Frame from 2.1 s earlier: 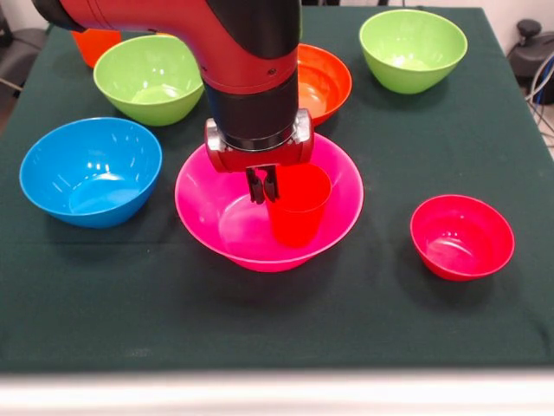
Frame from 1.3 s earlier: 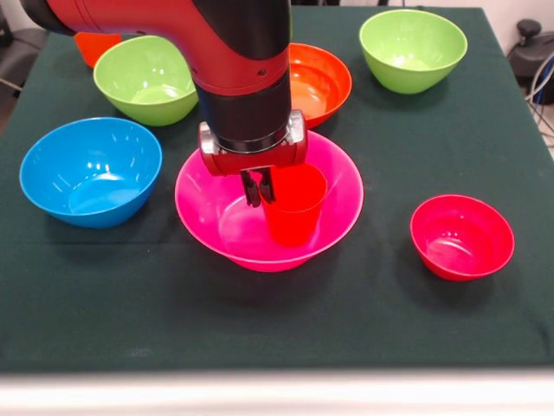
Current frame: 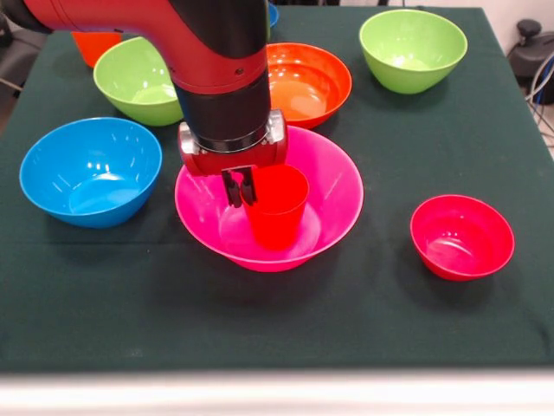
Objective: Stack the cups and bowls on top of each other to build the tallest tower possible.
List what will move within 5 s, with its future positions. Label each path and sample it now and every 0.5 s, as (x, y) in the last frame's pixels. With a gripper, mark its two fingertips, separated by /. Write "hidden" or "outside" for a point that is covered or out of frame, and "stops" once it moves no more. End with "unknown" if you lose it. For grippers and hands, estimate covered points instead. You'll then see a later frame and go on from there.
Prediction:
red cup: (276, 206) (267, 204) (265, 203) (259, 200) (252, 196) stops
gripper: (248, 203)/(248, 203) (243, 201)/(229, 203) (244, 197)/(208, 203) (245, 180)/(211, 187) (247, 158)/(212, 166) (252, 146)/(216, 154) (258, 143)/(221, 151) (282, 109)/(247, 119) (319, 69)/(285, 81) (362, 38)/(329, 52) (385, 23)/(354, 37)

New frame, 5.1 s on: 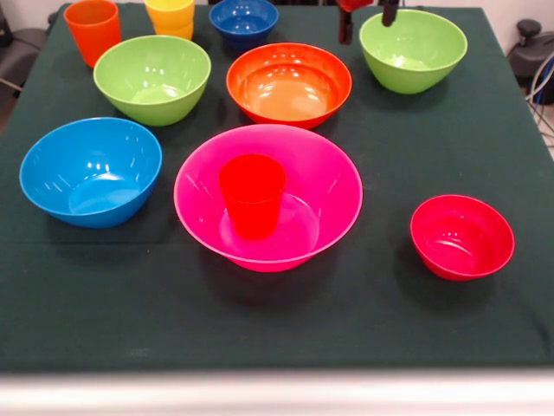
gripper: (390, 23)/(358, 37) (417, 30)/(386, 42) (429, 35)/(398, 46) (427, 39)/(395, 50) (409, 40)/(378, 49) (386, 39)/(355, 48) (347, 8)/(315, 15) outside outside outside outside

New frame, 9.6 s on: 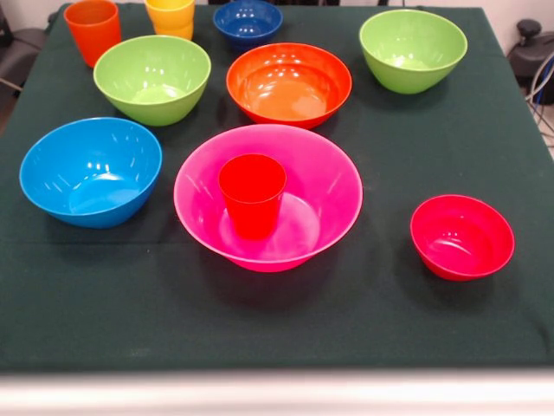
small dark blue bowl: (248, 26) (248, 26) (248, 26) (248, 26) (247, 27) (247, 28) (247, 28) (247, 28) (247, 28) (234, 37) (227, 42)
gripper: outside outside outside outside outside/(279, 2) (304, 7)/(280, 11) (309, 11)/(285, 16) (311, 12)/(288, 17) (311, 14)/(288, 19) (303, 19)/(278, 24) (302, 21)/(277, 27)

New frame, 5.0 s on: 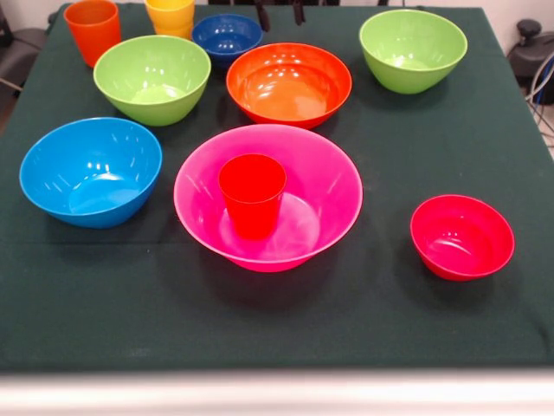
small dark blue bowl: (227, 42) (223, 41) (226, 43) (226, 43) (226, 43) (226, 43) (226, 43) (226, 43) (226, 43) (240, 32) (244, 36)
shallow orange bowl: (289, 87) (289, 87) (289, 87) (289, 87) (289, 87) (289, 87) (289, 87) (289, 87) (289, 87) (304, 77) (310, 87)
gripper: (302, 22)/(277, 27) (300, 20)/(274, 25) (297, 12)/(270, 17) (296, 9)/(269, 15) (304, 14)/(278, 20) (303, 15)/(278, 21) (295, 12)/(268, 16) (281, 15)/(253, 18) (277, 30)/(250, 34) (272, 45)/(269, 45) (275, 46)/(275, 46)

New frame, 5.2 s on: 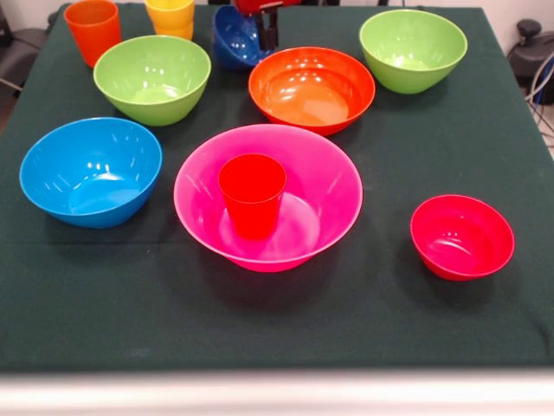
small dark blue bowl: (244, 38) (240, 44) (229, 45) (227, 49) (227, 49) (227, 49) (227, 49) (229, 49) (224, 51) stops
gripper: (275, 46)/(275, 46) (272, 45)/(272, 45) (257, 19)/(255, 19) (266, 12)/(236, 14) (266, 11)/(237, 14) (278, 18)/(250, 23) (297, 29)/(271, 35) (301, 31)/(277, 37) (285, 27)/(259, 31) (275, 29)/(247, 32) (268, 40)/(240, 43)

